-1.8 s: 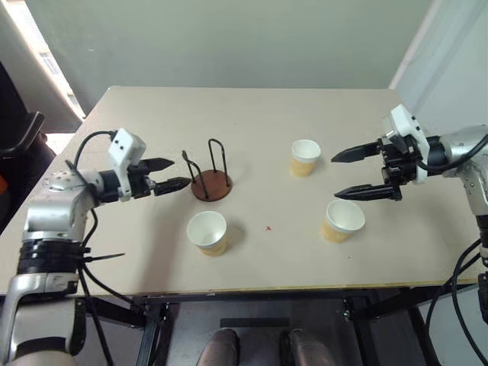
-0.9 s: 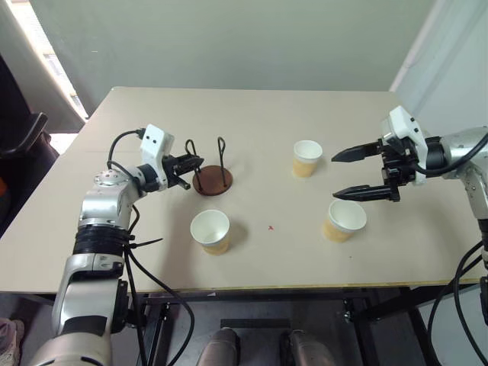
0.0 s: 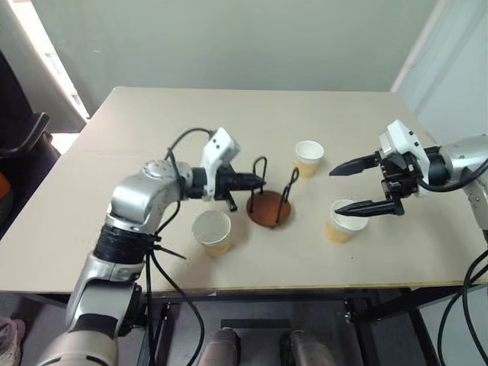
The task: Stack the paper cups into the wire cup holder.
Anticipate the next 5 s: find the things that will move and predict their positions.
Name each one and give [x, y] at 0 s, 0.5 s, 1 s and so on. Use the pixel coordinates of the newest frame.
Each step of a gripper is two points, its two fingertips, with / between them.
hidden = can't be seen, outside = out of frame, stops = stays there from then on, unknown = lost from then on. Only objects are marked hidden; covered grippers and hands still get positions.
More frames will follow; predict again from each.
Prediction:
wire cup holder with wooden base: [271, 199] [281, 223] [280, 224] [278, 224] [278, 224] [275, 224] stops
yellow and white paper cup: [345, 221] [348, 223] [348, 223] [348, 223] [348, 223] [343, 211] [309, 130] [293, 182] [283, 203] [274, 220] [274, 220]
yellow and white paper cup: [213, 232] [216, 233] [212, 234] [209, 234] [208, 234] [205, 235] [201, 237] stops
left gripper: [263, 179]/[265, 183] [276, 204]/[279, 209] [264, 198]/[271, 218] [255, 175]/[264, 201] [225, 188]/[228, 223] [219, 186]/[225, 220] [212, 183]/[219, 216] [217, 190]/[225, 223] [217, 172]/[229, 202] [218, 155]/[234, 182] [219, 147]/[237, 175]
right gripper: [329, 175]/[334, 211] [328, 178]/[333, 216] [336, 182]/[341, 219] [343, 200]/[349, 236] [337, 220]/[344, 255] [345, 211]/[341, 230] [331, 129]/[310, 152] [303, 182]/[294, 200] [303, 158]/[296, 182] [303, 140]/[296, 168] [299, 156]/[293, 180]

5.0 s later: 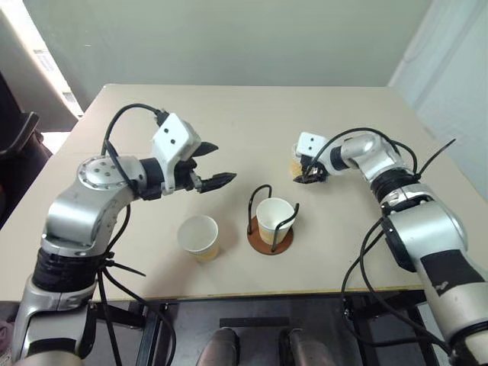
yellow and white paper cup: [304, 159] [300, 160] [289, 175] [279, 189] [271, 200] [268, 214] [267, 214] [268, 214] [272, 214] [276, 214] [280, 215]
yellow and white paper cup: [199, 238] [199, 238] [197, 238] [196, 237] [196, 237] [196, 237] [186, 240] [188, 234] [215, 180] [248, 164] [268, 186]
left gripper: [219, 147]/[237, 175] [211, 147]/[230, 175] [216, 162]/[232, 191] [221, 177]/[234, 207] [217, 178]/[231, 207] [203, 187]/[214, 218] [192, 217]/[192, 233] [194, 218]/[196, 228] [225, 160]/[220, 168] [264, 146]/[253, 152] [287, 173]/[279, 177]
right gripper: [299, 156]/[293, 180] [300, 160]/[293, 169] [293, 176]/[287, 187] [286, 191]/[281, 206] [278, 194]/[283, 216] [268, 178]/[290, 217] [262, 172]/[275, 215] [266, 170]/[274, 213] [300, 162]/[307, 206] [322, 164]/[328, 209] [327, 172]/[331, 218]

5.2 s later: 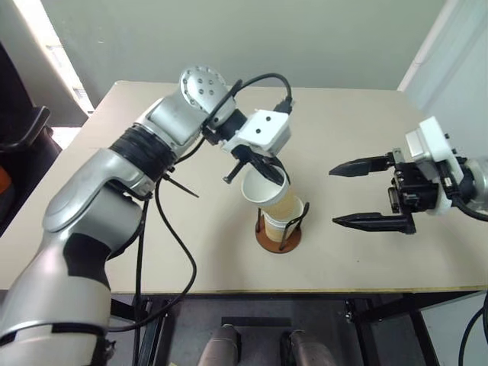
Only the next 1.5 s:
yellow and white paper cup: [271, 192] [274, 195] [284, 210] [277, 210]
left gripper: [290, 180]/[282, 184] [291, 184]/[286, 188] [303, 176]/[284, 203] [247, 124]/[242, 158]
right gripper: [329, 173]/[332, 220] [327, 176]/[330, 223] [339, 170]/[335, 213] [335, 161]/[334, 201]

